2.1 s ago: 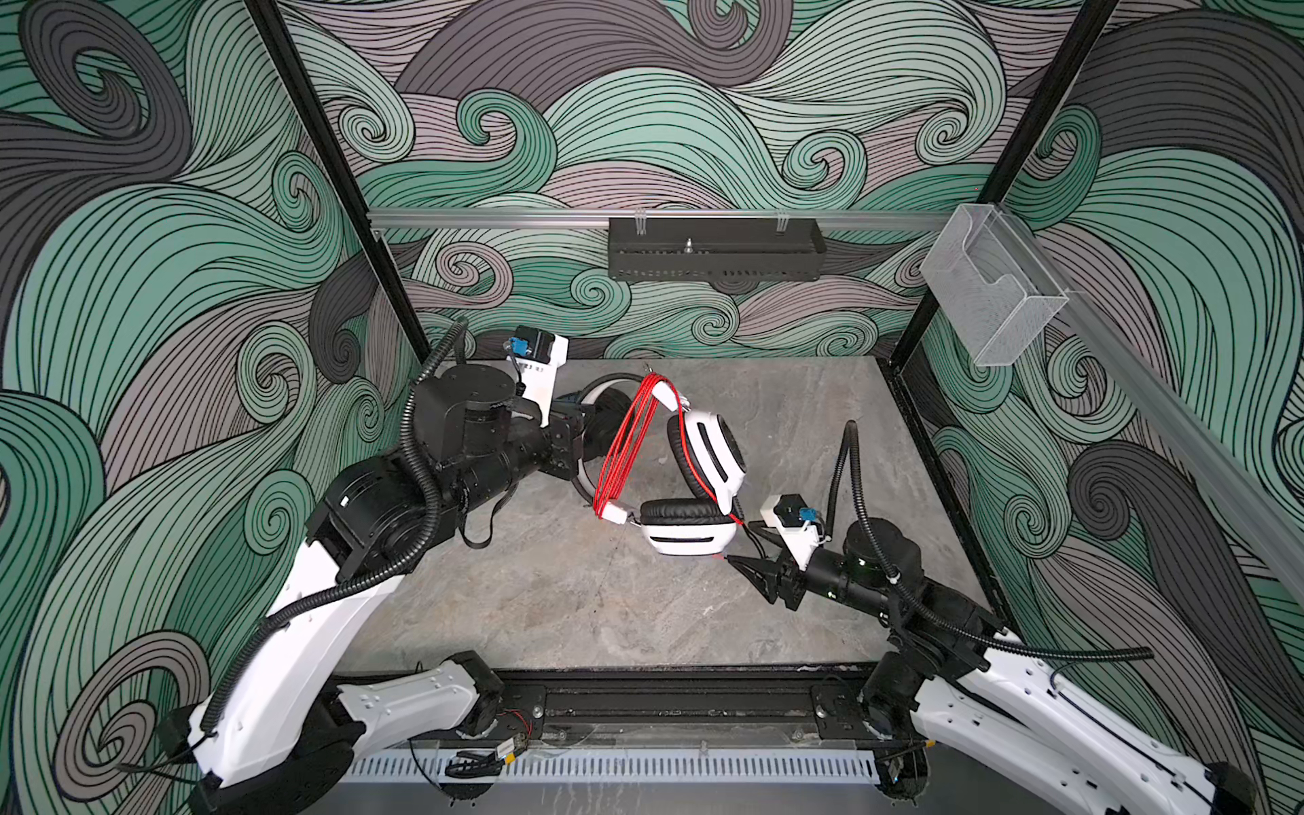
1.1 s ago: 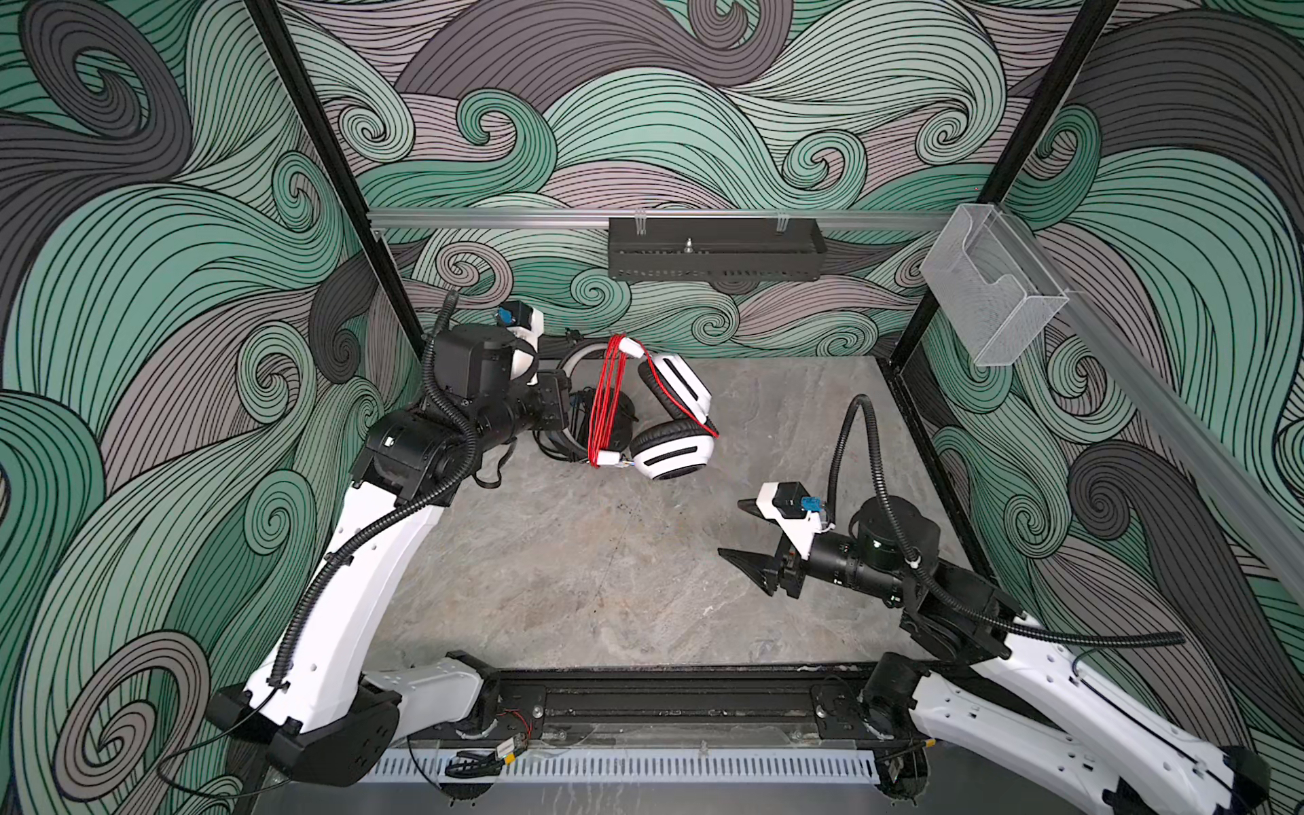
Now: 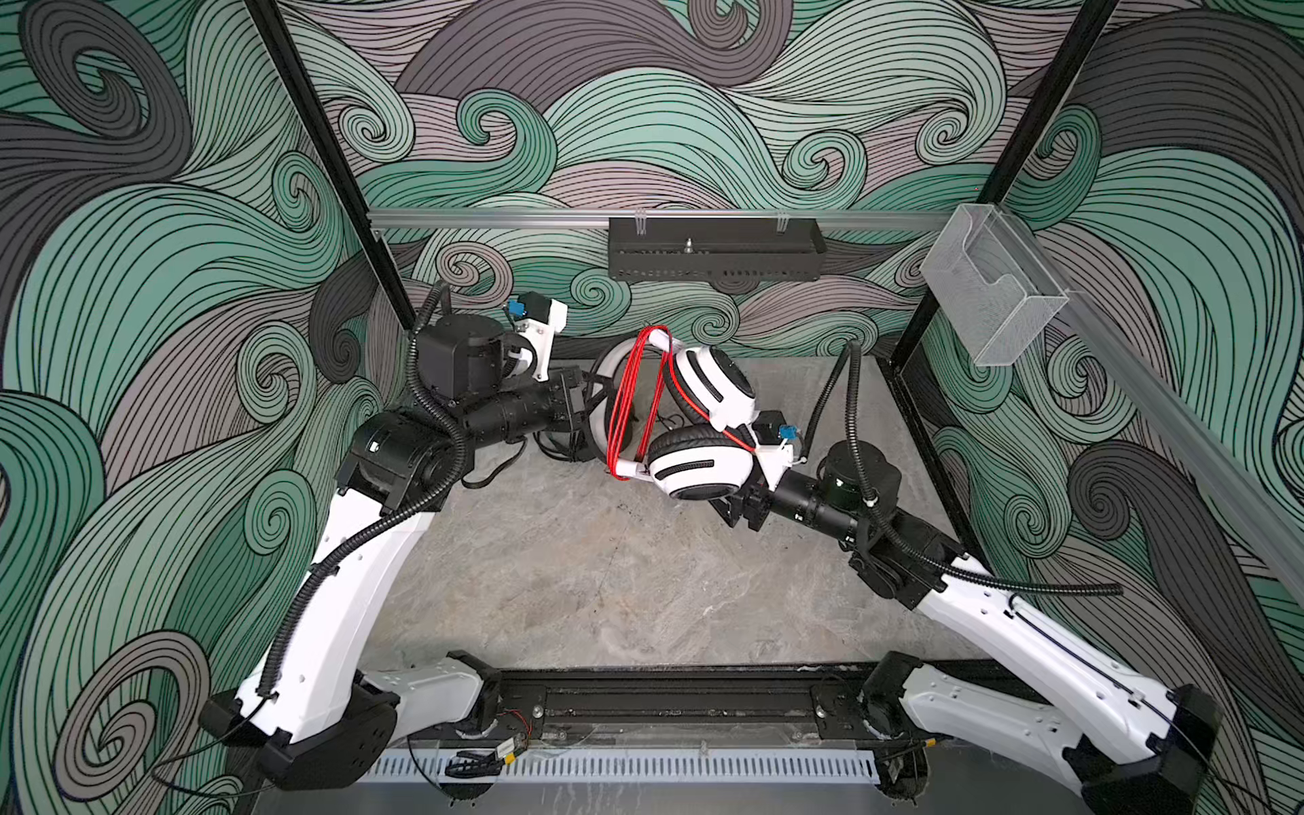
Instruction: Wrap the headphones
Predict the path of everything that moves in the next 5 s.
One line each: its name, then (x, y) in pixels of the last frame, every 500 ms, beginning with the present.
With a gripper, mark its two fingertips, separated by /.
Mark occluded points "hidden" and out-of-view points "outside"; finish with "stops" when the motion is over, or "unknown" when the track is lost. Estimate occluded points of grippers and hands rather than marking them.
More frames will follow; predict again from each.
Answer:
white headphones with red cable: (681, 416) (693, 418) (697, 414) (701, 411) stops
robot's left gripper: (610, 386)/(612, 385) (626, 385)/(627, 385) (630, 383)/(632, 382) (635, 382)/(637, 382) stops
robot's right gripper: (690, 478)/(716, 442) (680, 468)/(704, 433) (670, 452)/(694, 416) (671, 444)/(676, 435) (671, 473)/(683, 453) (696, 470)/(717, 441) (677, 455)/(701, 426) (666, 440)/(692, 413) (656, 429)/(680, 406) (658, 415)/(680, 397) (667, 445)/(674, 438)

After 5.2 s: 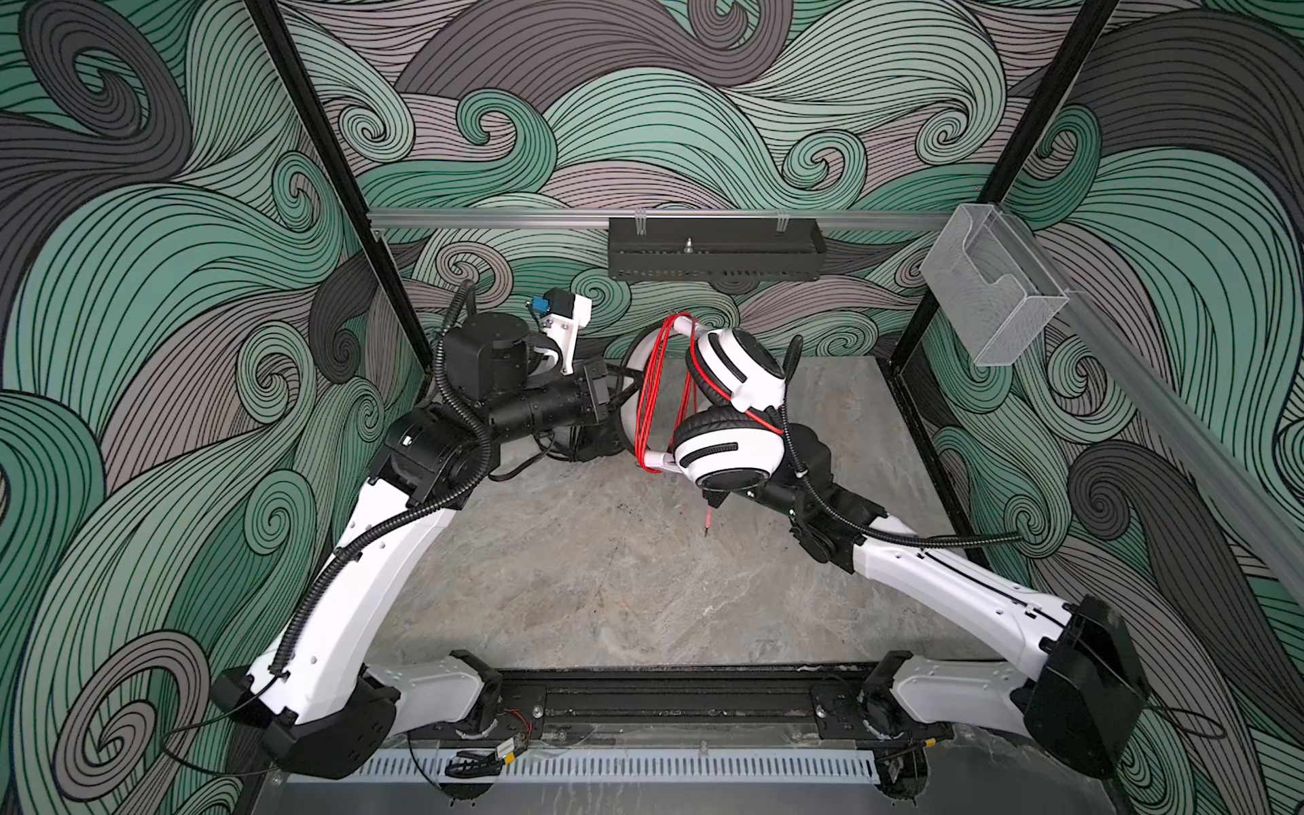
white headphones with red cable: (709, 403) (699, 404) (690, 401) (687, 401) (694, 404) (703, 411) (706, 448) (699, 508) (698, 540) (700, 538) (706, 548)
robot's left gripper: (641, 379)/(642, 379) (620, 380)/(622, 379) (617, 375)/(619, 375) (599, 387)/(601, 387) (605, 406)/(607, 405) (623, 403)/(625, 403) (631, 418)/(633, 418) (646, 471)/(648, 472) (647, 485)/(649, 486) (643, 493)/(644, 493) (650, 498)/(652, 499)
robot's right gripper: (672, 450)/(677, 444) (682, 470)/(685, 466) (685, 491)/(686, 488) (702, 510)/(704, 508) (711, 530)/(713, 527) (685, 527)/(686, 524) (672, 514)/(673, 509) (683, 536)/(684, 530) (681, 545)/(682, 536) (688, 520)/(697, 499) (696, 523)/(710, 502)

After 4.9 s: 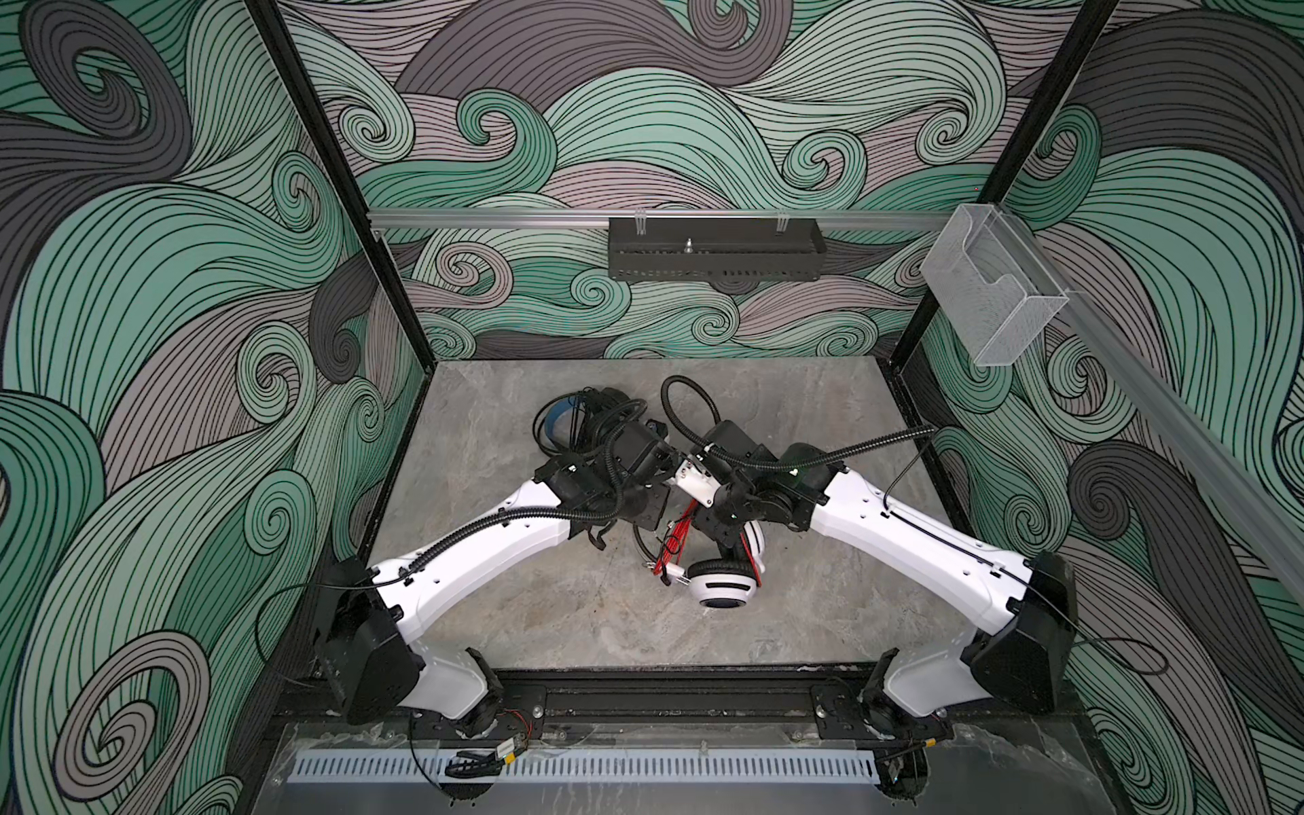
white headphones with red cable: (705, 550) (711, 536) (701, 536) (711, 490) (721, 443) stops
robot's left gripper: (650, 499)/(652, 500) (652, 493)/(653, 494) (643, 496)/(645, 496) (654, 443)/(656, 443) (675, 421)/(676, 421) (673, 426)/(675, 426) (667, 423)/(682, 422) (657, 402)/(695, 402) (537, 477)/(591, 480) (468, 487)/(519, 480) (465, 482)/(515, 473)
robot's right gripper: (697, 524)/(709, 504) (702, 516)/(722, 487) (710, 510)/(739, 473) (762, 458)/(813, 429) (765, 459)/(817, 431) (765, 458)/(818, 431) (767, 457)/(819, 430) (780, 454)/(837, 431) (817, 465)/(873, 471) (812, 450)/(863, 455) (819, 468)/(870, 475)

